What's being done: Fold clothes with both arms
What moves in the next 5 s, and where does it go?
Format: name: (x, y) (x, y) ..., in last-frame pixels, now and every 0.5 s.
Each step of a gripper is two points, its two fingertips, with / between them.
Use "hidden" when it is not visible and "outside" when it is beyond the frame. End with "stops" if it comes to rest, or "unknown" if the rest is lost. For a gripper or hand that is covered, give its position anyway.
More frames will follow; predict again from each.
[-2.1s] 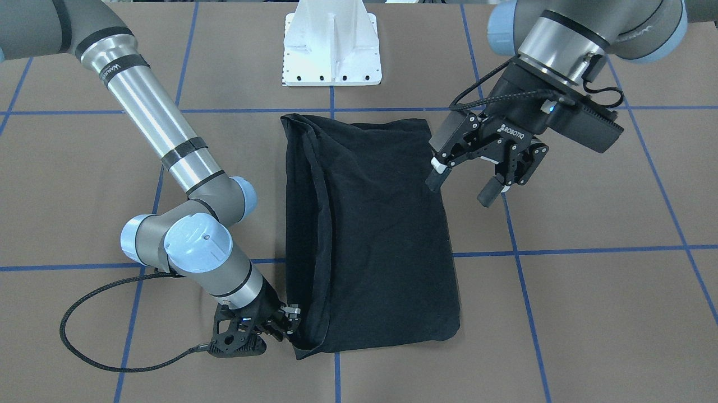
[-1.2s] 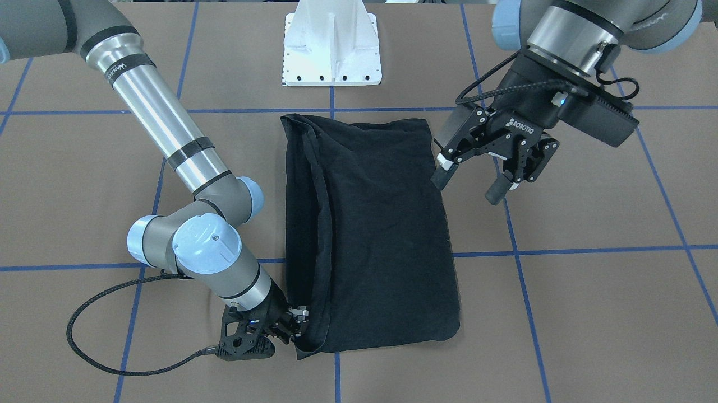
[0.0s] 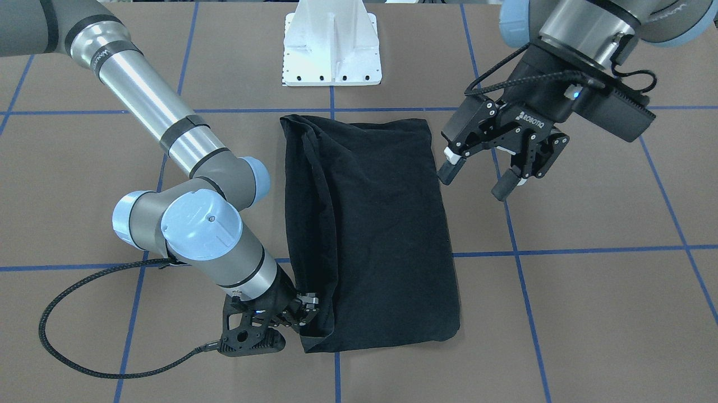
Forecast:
robot's left gripper: (496, 197)/(445, 180) (496, 196)/(446, 180) (496, 196)/(446, 180) (497, 197)/(447, 181) (496, 196)/(445, 180) (496, 196)/(445, 180) (494, 192)/(445, 176) (527, 167)/(485, 156) (546, 151)/(507, 145) stops
robot's right gripper: (308, 328)/(308, 328) (276, 327)/(275, 327) (275, 332)/(269, 333) (315, 321)/(272, 328) (307, 311)/(264, 313) (281, 313)/(250, 315) (289, 313)/(257, 316) (320, 259)/(275, 261) (335, 200)/(292, 200) (324, 194)/(284, 194) (328, 194)/(288, 197)

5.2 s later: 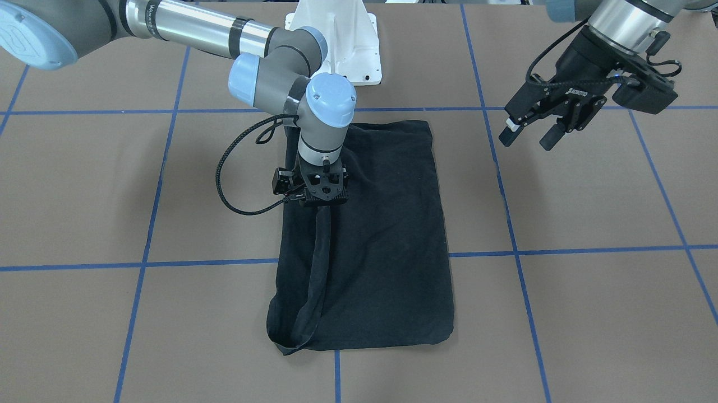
robot's left gripper: (543, 148)/(505, 143) (542, 147)/(504, 142) (537, 143)/(500, 138) (536, 143)/(499, 138) (536, 145)/(498, 140) (535, 144)/(498, 139) (535, 142)/(497, 137) (534, 141)/(497, 135) (533, 140)/(496, 134) (530, 138)/(493, 132) (526, 137)/(489, 130)
robot's right gripper: (331, 195)/(292, 199) (336, 200)/(298, 206) (326, 207)/(288, 212) (294, 203)/(253, 208) (283, 186)/(241, 191) (313, 168)/(275, 174) (321, 156)/(285, 163) (323, 156)/(288, 163) (321, 159)/(286, 166) (311, 168)/(275, 175) (285, 182)/(248, 188)

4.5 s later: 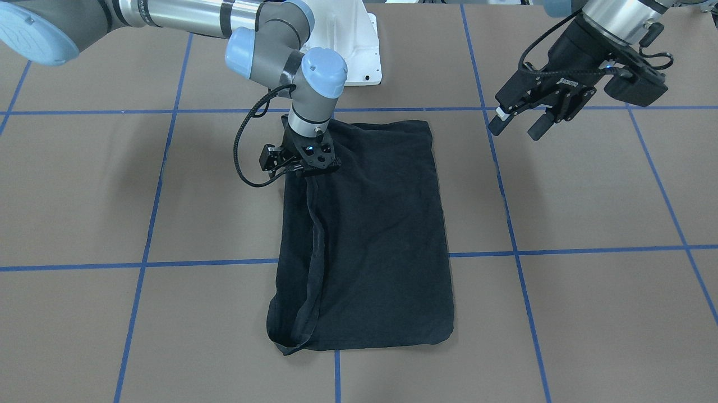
robot's left gripper: (530, 137)/(493, 132) (526, 137)/(489, 131) (526, 137)/(488, 130) (526, 135)/(489, 128) (525, 133)/(488, 126) (523, 133)/(486, 127) (519, 133)/(483, 126) (518, 131)/(481, 125) stops
robot's right gripper: (309, 169)/(273, 176) (284, 183)/(246, 189) (301, 168)/(263, 175) (320, 144)/(284, 152) (318, 143)/(284, 150) (303, 152)/(268, 158) (266, 163)/(229, 169) (253, 154)/(212, 161) (303, 169)/(263, 178) (327, 197)/(290, 207) (316, 210)/(279, 219)

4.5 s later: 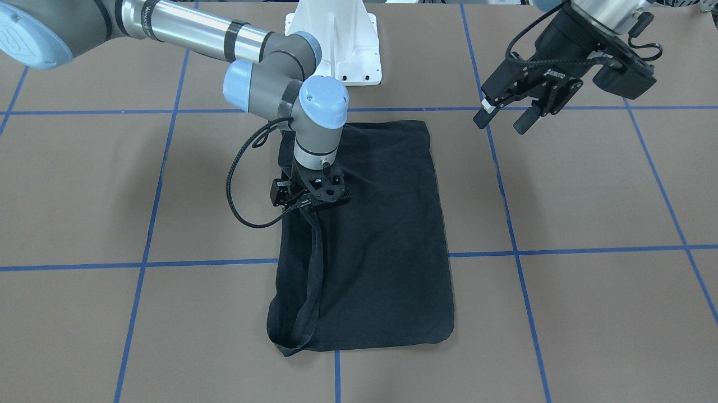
robot's right gripper: (327, 199)/(289, 209) (315, 212)/(278, 220) (293, 224)/(254, 232) (267, 223)/(225, 232) (298, 224)/(255, 235) (324, 240)/(283, 251) (321, 241)/(283, 252) (308, 251)/(269, 261) (272, 267)/(230, 278) (253, 265)/(205, 278) (304, 283)/(257, 293)

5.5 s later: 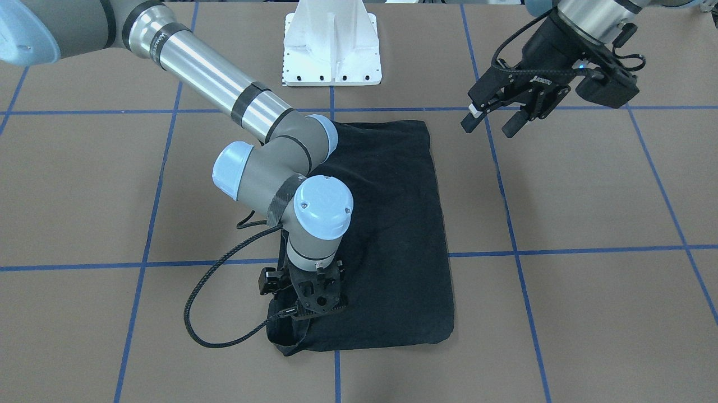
black folded garment: (362, 236) (351, 245) (340, 253) (331, 260) stops
robot's left gripper: (504, 135)/(466, 129) (502, 135)/(464, 128) (498, 137)/(460, 131) (494, 139)/(456, 134) (491, 139)/(452, 133) (461, 137)/(421, 130) (452, 155)/(418, 148) (437, 177)/(407, 173) (421, 168)/(392, 166) (415, 160)/(386, 158) (414, 158)/(385, 156)
robot's right gripper: (324, 286)/(280, 295) (318, 284)/(276, 291) (286, 298)/(243, 306) (225, 307)/(178, 319) (193, 283)/(141, 297) (208, 211)/(157, 224) (210, 163)/(162, 173) (224, 149)/(188, 159) (238, 139)/(204, 148) stops

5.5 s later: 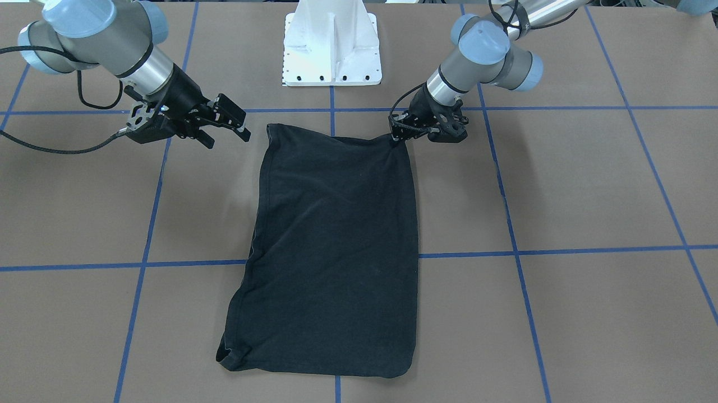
robot's left gripper: (393, 146)/(389, 146) (390, 129)/(388, 129) stops
robot's right gripper: (250, 137)/(216, 145) (288, 128)/(257, 129) (298, 121)/(267, 117) (315, 128)/(283, 124) (312, 135)/(281, 129) (311, 137)/(282, 132) (314, 137)/(293, 133) (311, 136)/(305, 134) (312, 137)/(292, 133) (314, 135)/(282, 127) (314, 134)/(283, 127)

